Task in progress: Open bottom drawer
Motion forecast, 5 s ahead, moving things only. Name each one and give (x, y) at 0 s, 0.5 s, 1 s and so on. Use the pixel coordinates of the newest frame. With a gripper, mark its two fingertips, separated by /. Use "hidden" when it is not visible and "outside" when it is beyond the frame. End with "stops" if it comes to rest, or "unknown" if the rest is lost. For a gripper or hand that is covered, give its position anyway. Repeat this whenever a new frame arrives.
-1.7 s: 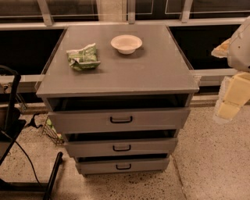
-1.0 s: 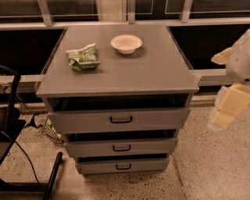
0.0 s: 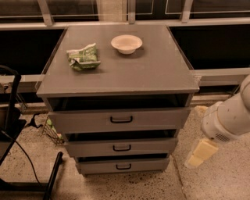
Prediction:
robot gripper with tan fingers: (195, 108)/(189, 166) (192, 121)/(184, 177) (188, 131)/(181, 185) (184, 142)/(178, 194) (179, 156)/(173, 198) (174, 165)/(169, 198) (170, 164)/(166, 198) (164, 162)/(160, 198) (157, 162)/(152, 198) (154, 162)/(150, 198) (150, 160)/(146, 198)

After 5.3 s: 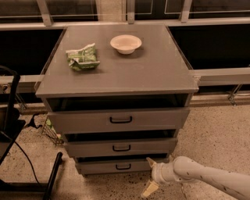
robot gripper with tan fingers: (147, 158)/(143, 196) (145, 157)/(140, 194) (144, 157)/(139, 192) (143, 156)/(137, 190) (141, 154)/(135, 186) (139, 154)/(133, 183) (137, 154)/(131, 182) (136, 154)/(131, 184) (136, 155)/(132, 187) (137, 157)/(133, 189) (138, 158)/(133, 190)

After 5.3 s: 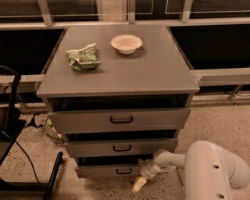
robot gripper with tan fingers: (138, 159)/(134, 191) (139, 164)/(135, 195) (140, 170)/(137, 198) (141, 172)/(138, 198) (140, 168)/(137, 198) (140, 164)/(137, 197) (139, 162)/(137, 195) (139, 161)/(137, 194) (139, 161)/(137, 193) (139, 162)/(137, 193) (140, 163)/(137, 194)

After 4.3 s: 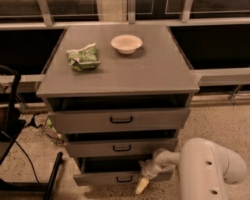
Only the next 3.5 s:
gray drawer with black handle: (123, 171) (123, 171) (123, 171) (123, 172) (123, 172) (123, 175) (123, 177) (123, 178)
robot gripper with tan fingers: (139, 161)/(137, 193) (140, 163)/(137, 194) (142, 163)/(138, 194) (144, 164)/(140, 195) (147, 167)/(142, 198) (148, 171)/(144, 198) (150, 174)/(145, 198) (151, 177)/(146, 198)

